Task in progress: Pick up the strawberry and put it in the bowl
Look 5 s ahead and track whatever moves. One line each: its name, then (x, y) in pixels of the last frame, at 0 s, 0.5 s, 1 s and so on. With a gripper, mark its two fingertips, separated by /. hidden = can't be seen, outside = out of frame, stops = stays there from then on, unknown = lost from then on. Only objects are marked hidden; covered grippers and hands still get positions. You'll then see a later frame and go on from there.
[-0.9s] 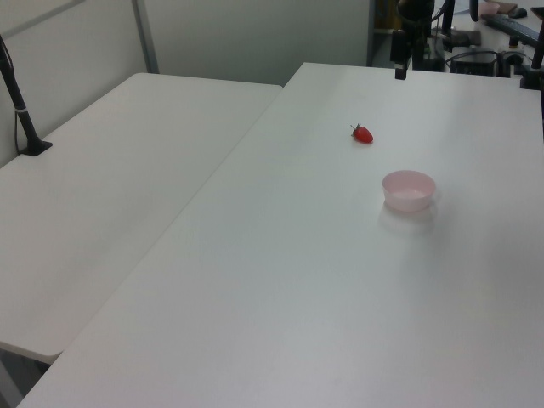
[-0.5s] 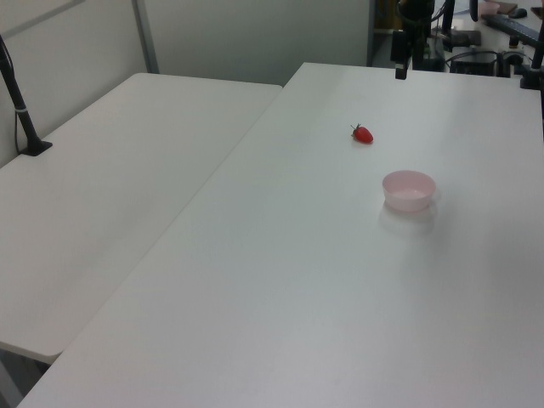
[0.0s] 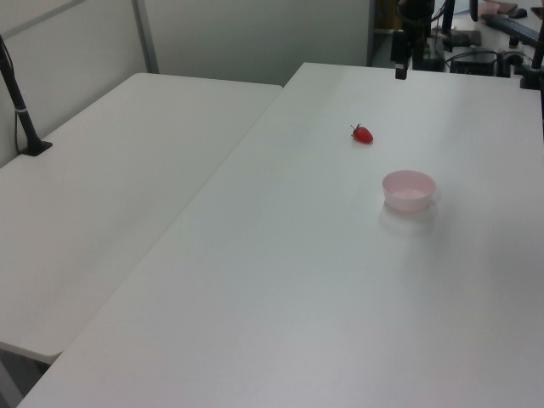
red strawberry: (362, 134) (362, 134) (362, 134) (362, 134) (362, 134) (363, 134) (363, 128) (374, 128) (397, 142) (411, 169) (411, 195)
gripper: (417, 62)/(402, 78) (411, 65)/(398, 81) (398, 79)/(382, 94) (386, 103)/(364, 114) (377, 120)/(355, 130) (372, 130)/(356, 138) (365, 124)/(354, 130) (373, 125)/(364, 133) (401, 136)/(394, 146) (408, 153)/(402, 167) (403, 120)/(392, 144)

